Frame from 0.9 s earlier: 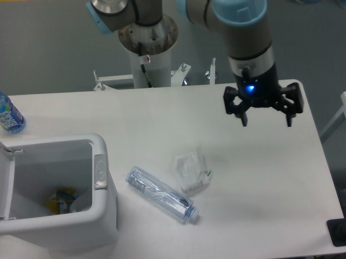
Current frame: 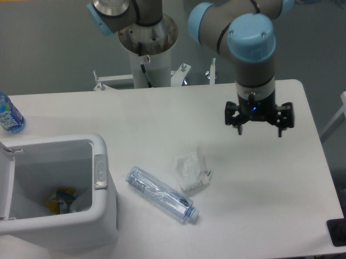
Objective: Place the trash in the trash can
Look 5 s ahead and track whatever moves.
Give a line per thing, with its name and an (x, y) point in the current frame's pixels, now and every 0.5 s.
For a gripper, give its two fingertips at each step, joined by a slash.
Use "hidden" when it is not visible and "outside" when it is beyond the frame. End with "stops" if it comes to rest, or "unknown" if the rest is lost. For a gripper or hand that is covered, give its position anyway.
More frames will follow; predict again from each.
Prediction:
crumpled white plastic wrapper: (192, 171) (192, 171) (192, 171) (191, 174) (186, 181) (181, 188) (150, 192) (106, 194) (67, 196) stops
gripper: (281, 134)/(244, 132) (226, 153)/(195, 152) (207, 164)/(179, 158) (205, 163)/(189, 159) (209, 161)/(209, 161) (217, 173)/(217, 173) (121, 163)/(121, 163) (63, 154)/(17, 143) (137, 159)/(94, 161) (199, 181)/(171, 196) (206, 189)/(182, 206)

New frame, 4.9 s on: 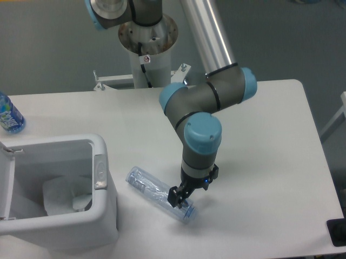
clear plastic bottle: (162, 195) (162, 195) (162, 195) (165, 185) (169, 182) (183, 186) (197, 192) (148, 185) (97, 179) (71, 189) (57, 196)
gripper: (205, 188)/(181, 205) (199, 199)/(175, 215) (195, 201)/(171, 217) (193, 202)/(174, 214) (192, 202)/(176, 213) (195, 201)/(178, 212) (226, 213)/(206, 225) (202, 195)/(169, 203) (106, 191)/(66, 192) (37, 203)/outside (110, 194)/(54, 196)

